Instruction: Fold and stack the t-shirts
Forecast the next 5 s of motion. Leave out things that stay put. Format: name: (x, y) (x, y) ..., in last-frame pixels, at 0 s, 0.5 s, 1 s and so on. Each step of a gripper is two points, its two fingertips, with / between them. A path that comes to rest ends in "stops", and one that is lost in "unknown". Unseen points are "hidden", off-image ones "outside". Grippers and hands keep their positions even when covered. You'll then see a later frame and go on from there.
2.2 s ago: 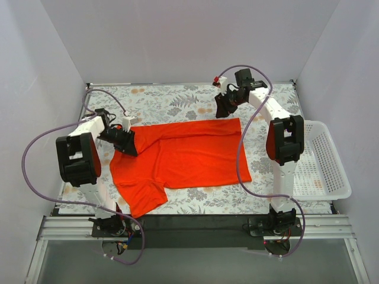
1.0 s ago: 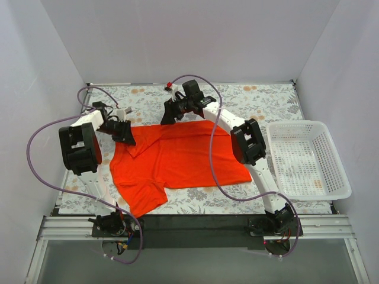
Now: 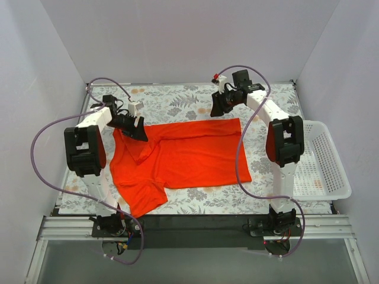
red t-shirt: (175, 159) (175, 159) (175, 159) (176, 159) (176, 159) (176, 147) (176, 136) stops
robot's left gripper: (141, 137)/(148, 140) (147, 138)/(155, 138) (162, 149)/(164, 150) (140, 133)/(146, 134) (126, 136)/(133, 136) (125, 124)/(131, 124) (127, 109)/(140, 109) (134, 127)/(143, 132) (136, 140)/(144, 144) (134, 147)/(142, 153) (127, 158)/(132, 167)
robot's right gripper: (211, 115)/(215, 112) (233, 128)/(237, 125) (236, 134)/(240, 131) (236, 125)/(240, 122) (236, 129)/(239, 126) (237, 119)/(241, 116) (231, 109)/(239, 101) (236, 142)/(240, 134) (242, 159)/(244, 154) (243, 161)/(244, 158) (244, 158)/(244, 158)

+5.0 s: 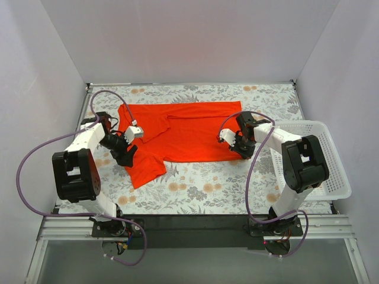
robot's left gripper: (128, 157)/(133, 166) (127, 159)/(130, 166) (128, 164)/(128, 166) (126, 170)/(128, 175) (127, 175)/(128, 180) (128, 177)/(128, 179) (126, 166)/(126, 167) (124, 156)/(124, 157) (126, 141)/(127, 142) (129, 135)/(129, 136) (129, 131)/(130, 132)
robot's right gripper: (244, 158)/(244, 158) (244, 158)/(244, 158) (244, 158)/(244, 158) (246, 161)/(246, 161) (246, 161)/(246, 161) (246, 161)/(246, 161) (249, 161)/(249, 161) (249, 151)/(249, 151) (247, 143)/(247, 143) (246, 139)/(246, 139) (246, 135)/(246, 135)

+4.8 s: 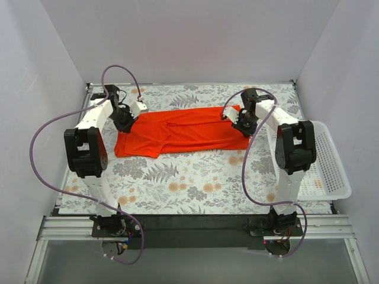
robot's left gripper: (129, 132)/(130, 133) (129, 130)/(129, 130) (130, 128)/(130, 129) (129, 126)/(130, 127) (121, 125)/(125, 129) (117, 144)/(125, 145) (117, 144)/(127, 145) (120, 154)/(127, 154) (120, 147)/(121, 148) (114, 146)/(114, 146) (114, 161)/(118, 161)
robot's right gripper: (246, 137)/(246, 137) (245, 132)/(245, 132) (244, 130)/(244, 130) (243, 128)/(243, 128) (241, 128)/(244, 123) (245, 136)/(251, 132) (241, 143)/(247, 141) (242, 145)/(245, 145) (245, 145)/(245, 145) (251, 143)/(251, 143) (250, 160)/(253, 158)

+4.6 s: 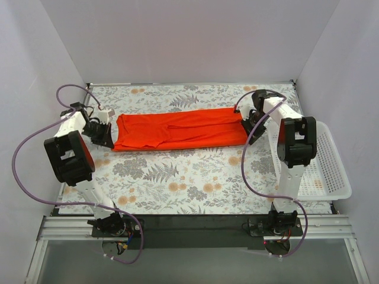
red t-shirt: (180, 130) (181, 134) (181, 139) stops
robot's left gripper: (113, 147)/(114, 147) (114, 160)/(118, 161) (116, 148)/(122, 149) (124, 154)/(130, 153) (124, 159)/(130, 158) (123, 159)/(129, 158) (123, 159)/(129, 158) (125, 159)/(128, 159) (125, 154)/(125, 154) (124, 140)/(125, 140) (128, 128)/(129, 128)
robot's right gripper: (251, 144)/(251, 144) (248, 160)/(253, 156) (236, 141)/(240, 137) (188, 145)/(193, 142) (159, 159)/(164, 157) (156, 164)/(162, 164) (151, 166)/(157, 166) (153, 166)/(154, 166) (155, 163)/(155, 163) (155, 145)/(155, 145) (156, 137)/(156, 137)

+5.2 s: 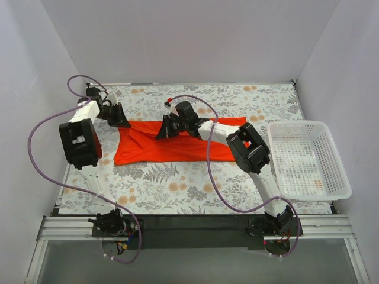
red t-shirt: (182, 141) (182, 141) (182, 141) (182, 141) (183, 141) (183, 140) (183, 139) (182, 138) (183, 138) (186, 143) (187, 153)
robot's left gripper: (130, 126)/(131, 126) (129, 127)/(134, 126) (127, 148)/(132, 147) (152, 141)/(156, 141) (163, 124)/(167, 125) (154, 135)/(159, 136) (133, 155)/(139, 155) (128, 131)/(134, 131) (131, 121)/(138, 120) (133, 124)/(140, 123) (152, 124)/(159, 125)
robot's right gripper: (156, 137)/(156, 137) (168, 129)/(172, 128) (206, 125)/(209, 123) (213, 135)/(214, 134) (216, 137)/(217, 137) (222, 138)/(223, 137) (231, 142)/(232, 141) (231, 143)/(233, 141) (227, 136)/(228, 135) (230, 158)/(231, 157) (225, 173)/(226, 172)

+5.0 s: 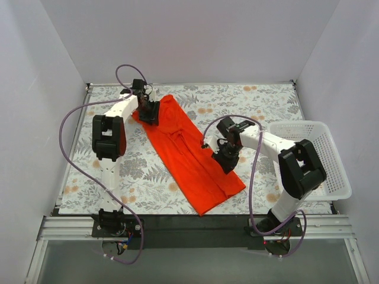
red t-shirt: (187, 154) (192, 145) (191, 145) (186, 148) (186, 148) (184, 145) (186, 139) stops
robot's left gripper: (152, 124)/(159, 125) (171, 102)/(179, 104) (159, 91)/(171, 94) (162, 119)/(170, 120) (169, 127)/(172, 127) (172, 120)/(175, 119) (170, 112)/(179, 112) (157, 74)/(171, 88) (161, 168)/(163, 186) (163, 182)/(163, 196) (162, 183)/(162, 197)
robot's right gripper: (225, 173)/(226, 172) (225, 174)/(226, 173) (216, 182)/(216, 181) (201, 171)/(201, 170) (201, 131)/(201, 131) (204, 121)/(204, 121) (204, 115)/(208, 113) (203, 91)/(214, 73) (207, 195)/(204, 179) (204, 196)/(202, 187) (203, 194)/(202, 185)

